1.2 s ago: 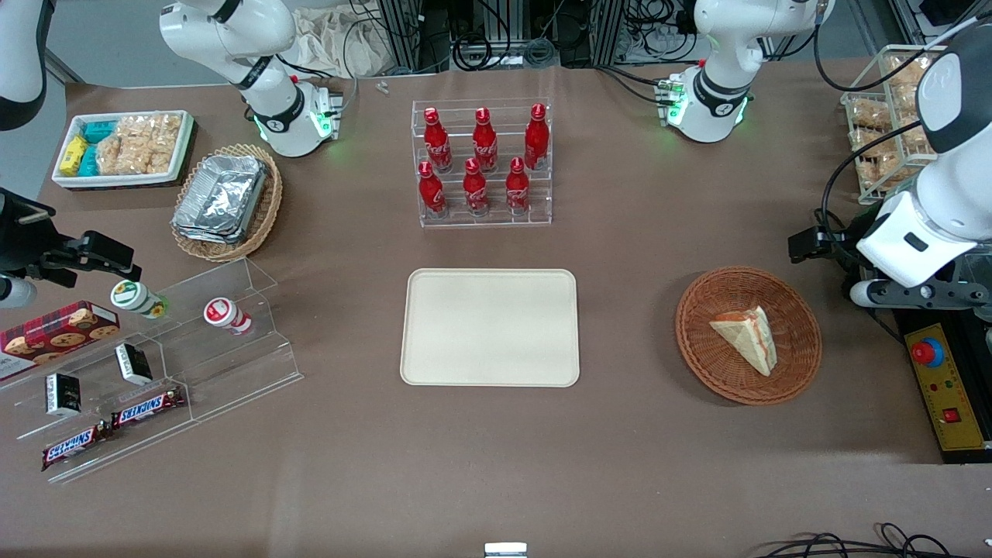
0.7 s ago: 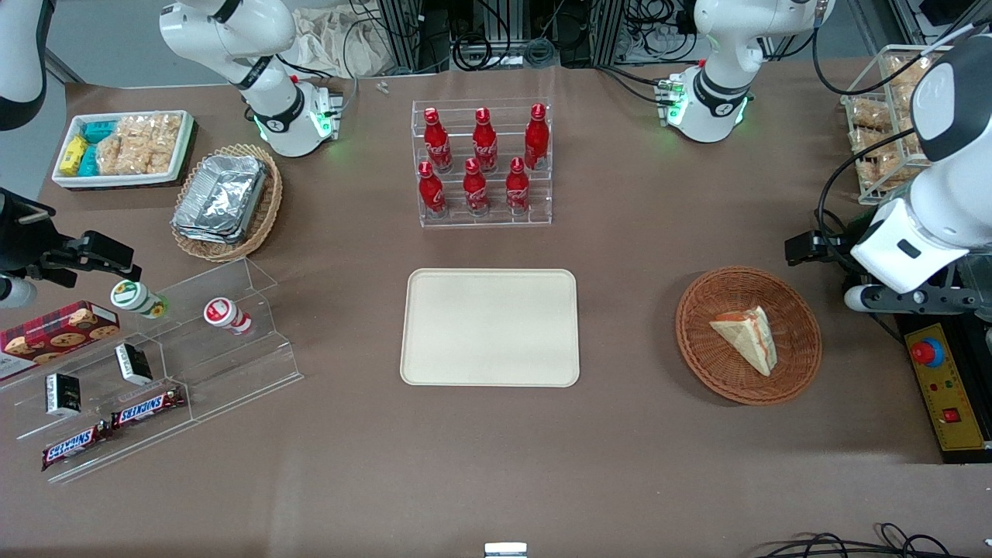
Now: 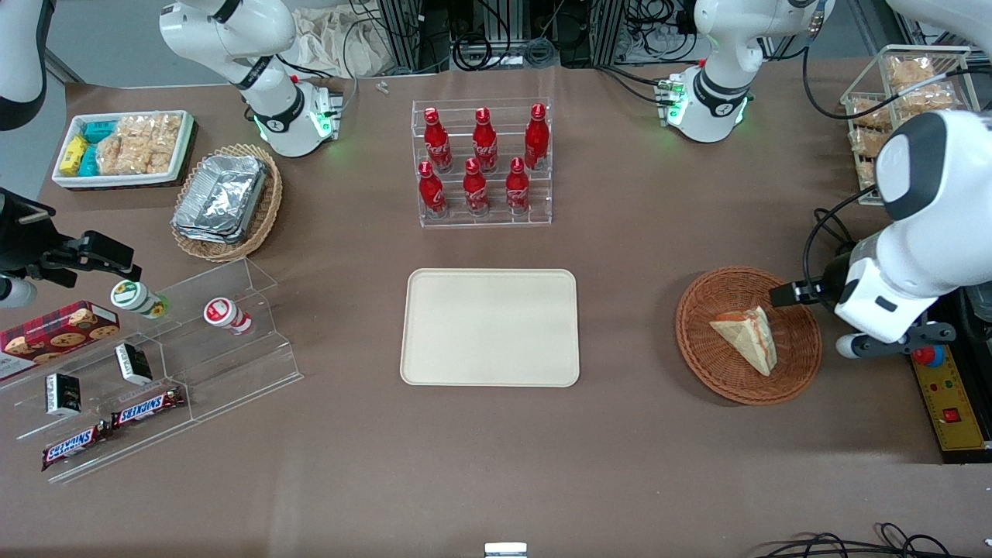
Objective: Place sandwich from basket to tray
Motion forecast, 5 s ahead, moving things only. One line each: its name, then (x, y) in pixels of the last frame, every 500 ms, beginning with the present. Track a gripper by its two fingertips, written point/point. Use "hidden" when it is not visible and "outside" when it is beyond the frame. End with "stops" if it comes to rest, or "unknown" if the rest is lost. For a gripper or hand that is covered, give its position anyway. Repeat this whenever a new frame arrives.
triangular sandwich: (749, 336) (749, 336) (749, 336) (749, 336) (749, 336) (749, 336) (751, 334) (769, 312) (765, 288) (665, 289) (595, 304)
gripper: (777, 310)/(831, 300) (755, 332)/(799, 313) (748, 346)/(786, 323) (744, 340)/(781, 319) (738, 335)/(775, 314) (738, 347)/(766, 324) (746, 342)/(757, 333) (790, 308)/(798, 302) (763, 279)/(772, 274) (655, 283)/(665, 279) (581, 303)/(590, 301)

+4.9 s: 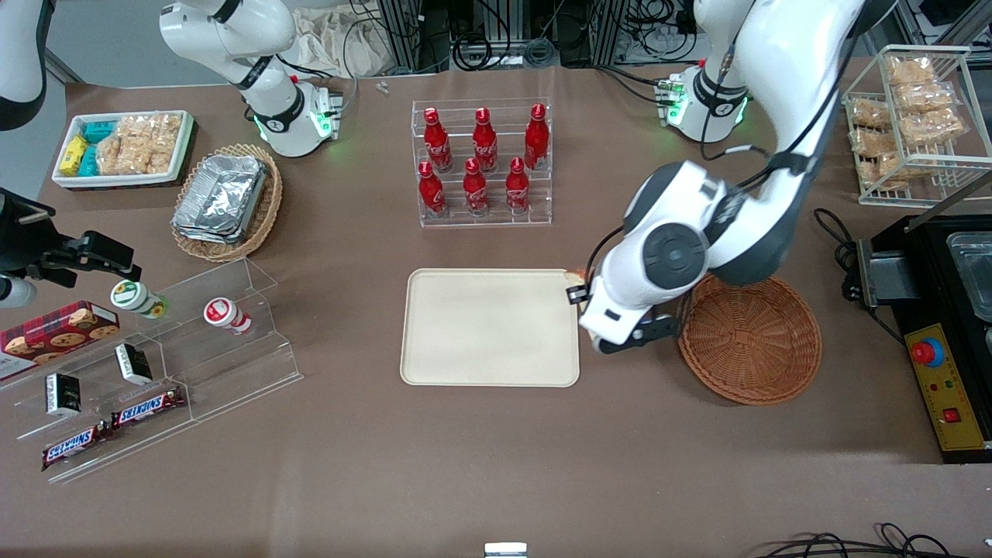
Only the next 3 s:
triangular sandwich: (595, 304) hidden hidden hidden (550, 321) stops
gripper: (590, 298)/(599, 295) (550, 312)/(558, 310) (547, 314)/(555, 312) (541, 313)/(560, 311) (557, 316)/(587, 310) (633, 299)/(673, 288) (728, 254)/(772, 248)

